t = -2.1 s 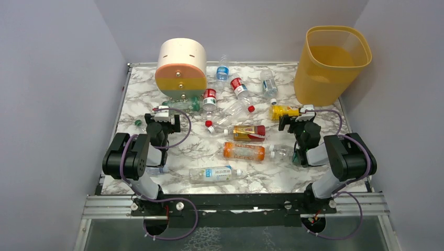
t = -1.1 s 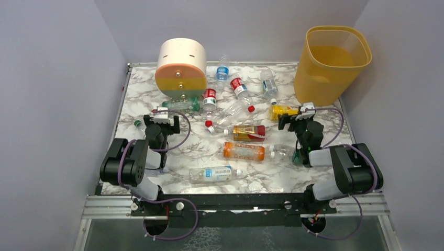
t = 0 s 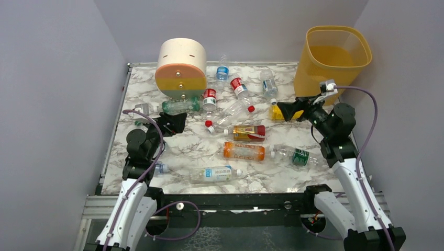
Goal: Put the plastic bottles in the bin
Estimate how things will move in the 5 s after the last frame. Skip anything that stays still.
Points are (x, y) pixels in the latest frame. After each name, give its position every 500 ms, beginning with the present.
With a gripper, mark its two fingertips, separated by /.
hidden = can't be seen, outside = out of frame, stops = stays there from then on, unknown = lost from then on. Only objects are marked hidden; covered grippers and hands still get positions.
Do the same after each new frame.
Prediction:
robot's left gripper: (171, 115)/(186, 113) (185, 117)/(198, 118) (197, 121)/(204, 122) (201, 126)/(206, 126) (201, 134)/(206, 133) (197, 127)/(207, 125) (210, 146)/(223, 148) (213, 143)/(227, 145) (214, 144)/(227, 147) stops
robot's right gripper: (279, 102)/(296, 97) (288, 98)/(305, 103) (279, 111)/(295, 116) (280, 119)/(297, 122) (277, 124)/(293, 125) (272, 124)/(287, 127) (277, 115)/(293, 123) (281, 111)/(293, 126) (280, 112)/(288, 128) (280, 105)/(285, 122) (280, 110)/(284, 126)

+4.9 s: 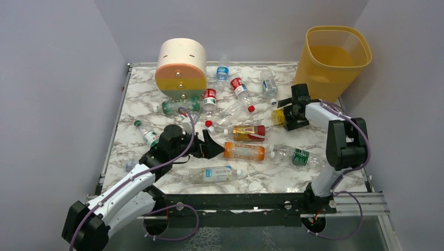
yellow bottle: (290, 114) (292, 119) (296, 113) (310, 85) (325, 50) (338, 31) (334, 37) hidden hidden hidden hidden
robot's left gripper: (212, 146)/(225, 149) (212, 146)/(225, 149) (215, 138)/(228, 141) (215, 137)/(230, 140) (215, 137)/(229, 140) (214, 137)/(228, 140) (213, 138)/(228, 141) (214, 137)/(228, 140) (214, 136)/(228, 140) (214, 139)/(228, 142) (210, 143)/(224, 144)
robot's right gripper: (280, 108)/(285, 125) (279, 119)/(284, 130) (279, 115)/(286, 126) (294, 98)/(303, 108) (301, 55)/(313, 65) (321, 28)/(331, 39) (324, 33)/(336, 46) (323, 30)/(338, 46) (300, 49)/(316, 60) (251, 103)/(267, 105) (235, 143)/(251, 139)

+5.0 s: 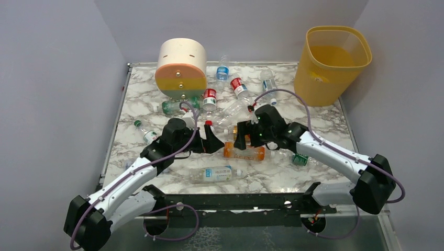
clear bottle with blue and white label: (216, 174) (216, 174) (217, 174) (219, 171) (219, 163) (223, 143) (238, 108) (272, 64) (312, 30) (335, 29) (321, 41)
robot's left gripper: (210, 143)/(224, 144) (196, 140)/(211, 140) (185, 147)/(201, 144) (185, 147)/(201, 144) (185, 144)/(200, 141) (187, 129)/(201, 128) (188, 124)/(205, 124) (191, 123)/(208, 122) (194, 130)/(210, 129) (195, 134)/(211, 133) (196, 134)/(212, 133)
robot's right gripper: (234, 145)/(250, 141) (221, 171)/(233, 159) (209, 181)/(218, 165) (210, 180)/(217, 168) (209, 173)/(217, 161) (214, 152)/(224, 141) (226, 122)/(239, 115) (251, 71)/(267, 69) (300, 30)/(314, 34) (330, 21)/(340, 29) (323, 26)/(336, 38)

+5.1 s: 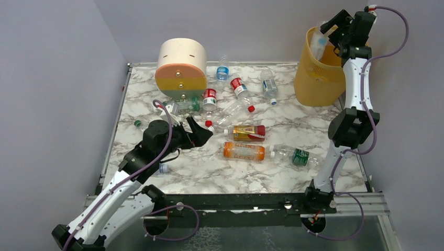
clear bottle with green cap and label: (153, 140) (153, 140) (153, 140) (153, 140) (153, 140) (153, 140) (153, 140) (154, 139) (158, 134) (166, 125) (184, 120)
robot's left gripper: (196, 134)/(212, 133) (195, 136)/(210, 134) (193, 142)/(209, 140) (182, 141)/(199, 134) (158, 135)/(176, 123) (140, 134)/(157, 121) (143, 143)/(158, 130) (145, 141)/(157, 129) (150, 137)/(156, 130) (159, 123)/(165, 117) (180, 117)/(186, 112)
robot's right gripper: (323, 26)/(336, 38) (320, 29)/(334, 42) (257, 58)/(274, 61) (236, 93)/(252, 92) (234, 105)/(249, 103) (230, 111)/(245, 108) (229, 115)/(243, 112) (229, 120)/(243, 117) (230, 120)/(244, 117) (223, 124)/(234, 120) (203, 137)/(211, 131)

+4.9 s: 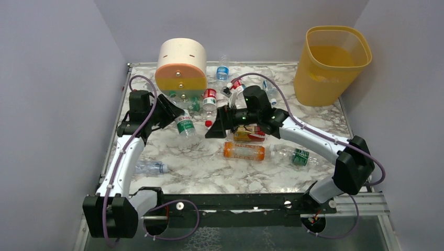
clear bottle with green cap and label: (182, 120) (191, 117) (194, 115) (194, 114) (208, 107) (238, 87) (303, 31) (331, 25) (327, 40) (323, 63) (321, 68)
robot's left gripper: (177, 117)/(183, 111) (186, 116)/(193, 111) (191, 116)/(197, 110) (187, 118)/(200, 107) (176, 119)/(191, 110) (176, 134)/(192, 126) (179, 137)/(194, 129) (183, 137)/(197, 130) (183, 138)/(198, 131) stops
robot's right gripper: (206, 136)/(214, 130) (196, 138)/(206, 133) (192, 133)/(202, 129) (194, 132)/(201, 129) (205, 134)/(213, 131) (231, 108)/(241, 107) (297, 39)/(308, 43) (316, 28)/(324, 36) (316, 34)/(328, 46) (321, 32)/(334, 45) (272, 52)/(286, 58)

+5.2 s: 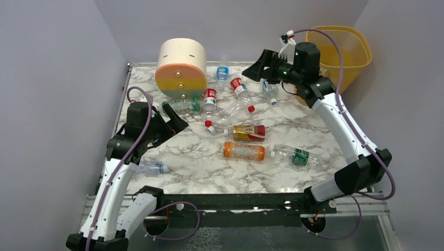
small clear bluish bottle: (146, 167) (146, 167) (146, 167) (146, 167) (146, 166) (150, 162) (163, 150) (183, 144) (202, 140) stops
robot's left gripper: (171, 135)/(187, 125) (153, 160)/(166, 141) (138, 166)/(147, 147) (133, 171)/(140, 152) (137, 173)/(144, 156) (142, 166)/(146, 155) (156, 152)/(162, 142) (179, 136)/(186, 127) (196, 137)/(204, 129) stops
robot's right gripper: (245, 72)/(258, 74) (237, 90)/(250, 90) (235, 100)/(247, 99) (227, 107)/(239, 105) (224, 110)/(236, 107) (223, 112)/(235, 109) (219, 116)/(231, 113) (210, 135)/(221, 130) (199, 149)/(209, 141) (199, 148)/(206, 143) (200, 149)/(207, 145)

